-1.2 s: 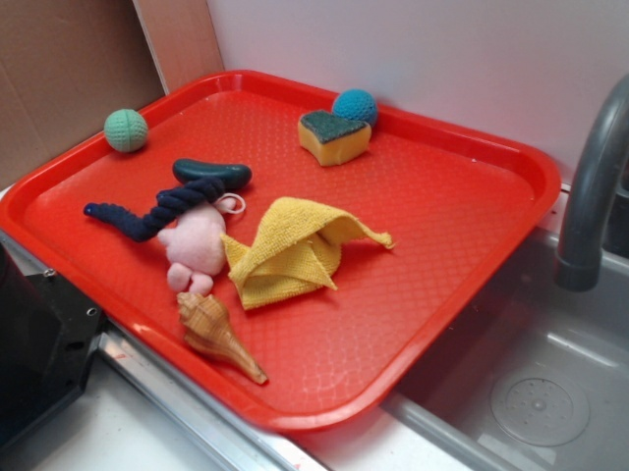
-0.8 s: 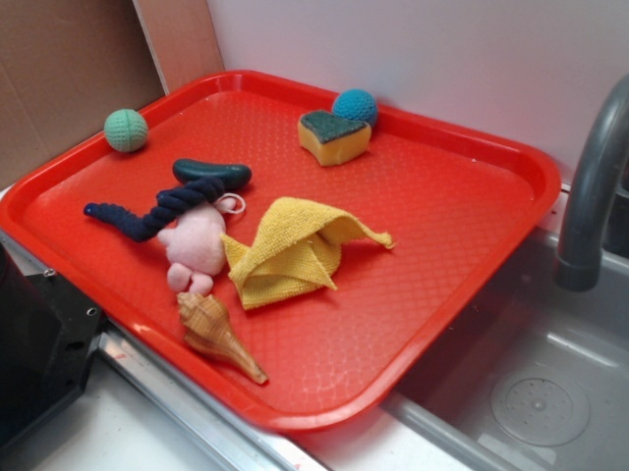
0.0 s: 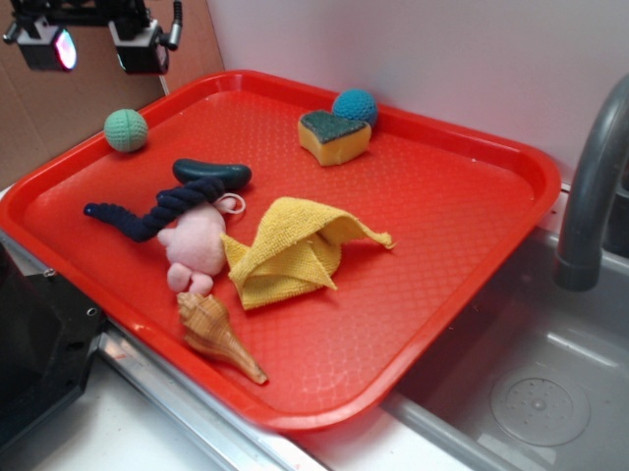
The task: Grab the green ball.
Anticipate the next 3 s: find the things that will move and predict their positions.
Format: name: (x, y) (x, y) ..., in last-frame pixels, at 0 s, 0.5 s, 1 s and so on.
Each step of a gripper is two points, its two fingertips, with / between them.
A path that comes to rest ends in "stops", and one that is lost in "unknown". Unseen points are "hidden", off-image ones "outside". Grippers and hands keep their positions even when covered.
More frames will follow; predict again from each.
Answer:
green crocheted ball: (126, 131) (127, 130) (132, 128) (129, 129) (121, 131) (113, 44) (124, 22)
robot's right gripper: (68, 72)/(142, 72) (75, 119)/(141, 112) (89, 141)/(151, 135) (112, 139)/(170, 135) (113, 132)/(150, 131) (117, 65)/(144, 68) (115, 40)/(125, 49)

